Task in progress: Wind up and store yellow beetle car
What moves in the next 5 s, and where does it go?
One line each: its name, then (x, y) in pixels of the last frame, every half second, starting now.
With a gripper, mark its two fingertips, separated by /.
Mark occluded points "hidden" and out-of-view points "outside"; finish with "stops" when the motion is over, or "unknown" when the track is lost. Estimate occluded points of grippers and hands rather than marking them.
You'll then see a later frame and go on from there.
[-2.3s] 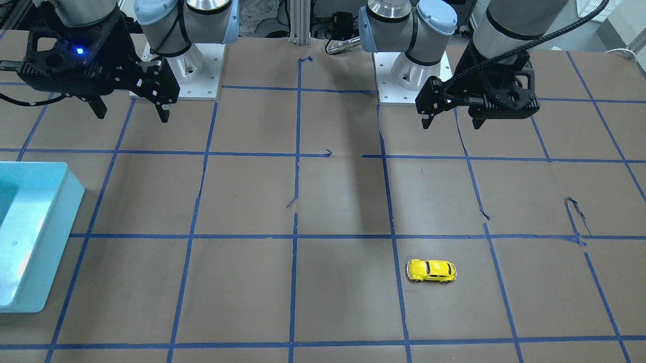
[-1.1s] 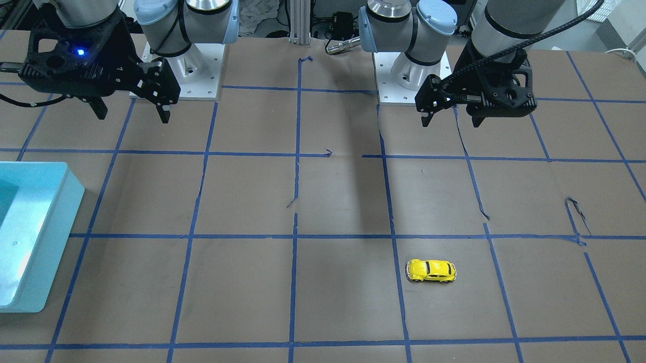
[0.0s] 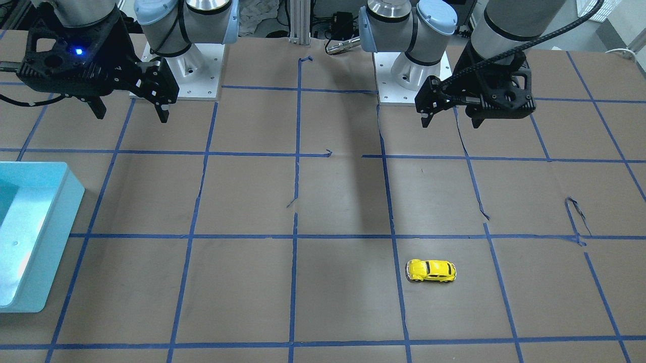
yellow beetle toy car: (431, 270) (431, 270) (431, 270) (431, 270) (431, 270) (431, 270) (431, 270) (431, 270) (431, 270) (424, 271) (407, 272)
robot's left gripper: (471, 125)/(425, 125) (472, 125)/(426, 125) (476, 126)/(430, 127) (480, 146)/(437, 152) (472, 169)/(446, 194) (458, 204)/(445, 237) (440, 232)/(438, 268) (433, 244)/(432, 280) (432, 252)/(431, 285) (430, 262)/(429, 279) (405, 264)/(406, 281)

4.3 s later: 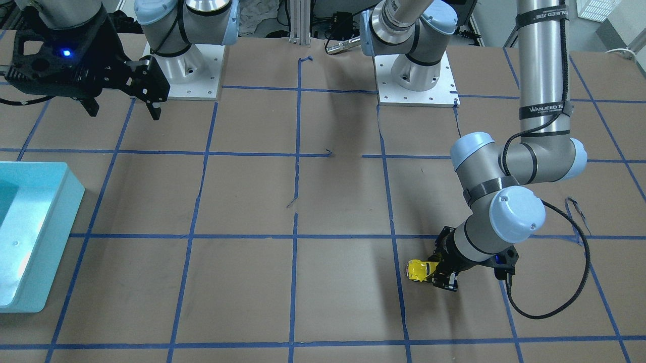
yellow beetle toy car: (431, 270) (414, 271) (399, 272) (397, 271) (396, 269) (402, 271) (408, 272) (421, 272) (433, 272) (443, 272) (430, 272)
robot's left gripper: (431, 259)/(431, 281) (418, 263)/(418, 280) (398, 263)/(399, 280) (395, 262)/(396, 278) (396, 261)/(396, 278) (401, 262)/(402, 279) (408, 263)/(408, 280) (416, 263)/(417, 280) (432, 263)/(433, 280) (444, 263)/(446, 280) (448, 255)/(453, 287)

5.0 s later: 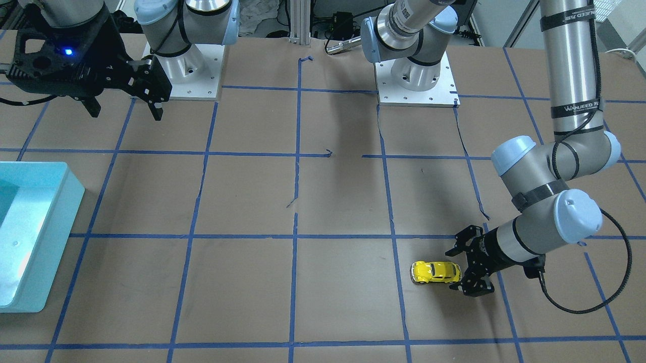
yellow beetle toy car: (436, 272) (356, 272) (275, 272) (220, 273) (191, 273) stops
robot's left gripper: (448, 257)/(452, 286) (455, 251)/(459, 287) (494, 235)/(470, 261) (500, 188)/(457, 199) (502, 167)/(457, 174) (477, 150)/(430, 151) (469, 141)/(422, 141) (467, 139)/(421, 139) stops
robot's right gripper: (157, 117)/(100, 114) (157, 117)/(100, 114) (157, 117)/(101, 115) (156, 127)/(100, 124) (164, 149)/(111, 147) (184, 177)/(137, 186) (201, 198)/(166, 225) (197, 217)/(181, 253) (191, 235)/(189, 272) (193, 244)/(191, 282) (196, 249)/(191, 286)

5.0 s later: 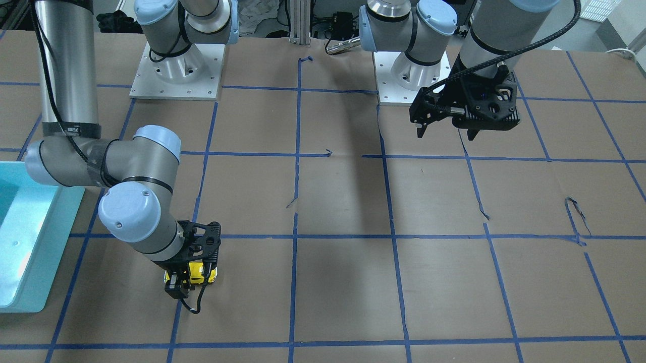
yellow beetle toy car: (191, 273) (187, 274) (183, 274) (165, 271) (98, 257) (37, 245) (10, 236) (7, 226) (11, 227) (18, 229) (18, 229)
robot's right gripper: (196, 249)/(191, 286) (195, 256)/(192, 282) (193, 263)/(190, 281) (176, 261)/(172, 280) (115, 246)/(107, 267) (36, 234)/(26, 255) (5, 224)/outside (3, 217)/outside (14, 221)/(7, 237) (18, 220)/(12, 238) (10, 206)/outside

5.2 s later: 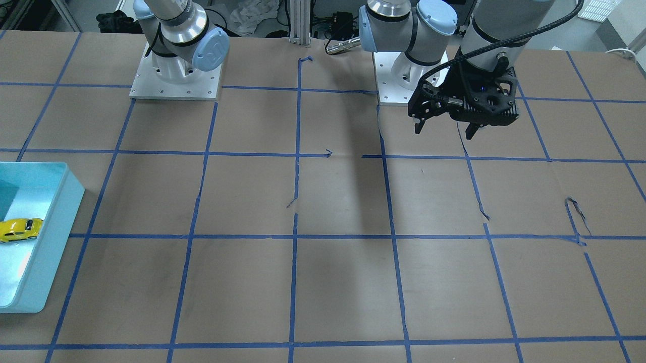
robot's left gripper: (464, 136)/(418, 131) (465, 136)/(419, 131) (466, 136)/(420, 131) (466, 136)/(420, 131) (468, 134)/(421, 130) (472, 133)/(426, 129) (477, 132)/(430, 129) stops
robot's right gripper: outside outside outside outside (71, 84)/(34, 125) (157, 82)/(117, 118) (194, 85)/(148, 114) (198, 86)/(144, 105) (201, 84)/(143, 89) (199, 87)/(142, 86) (200, 116)/(145, 115)

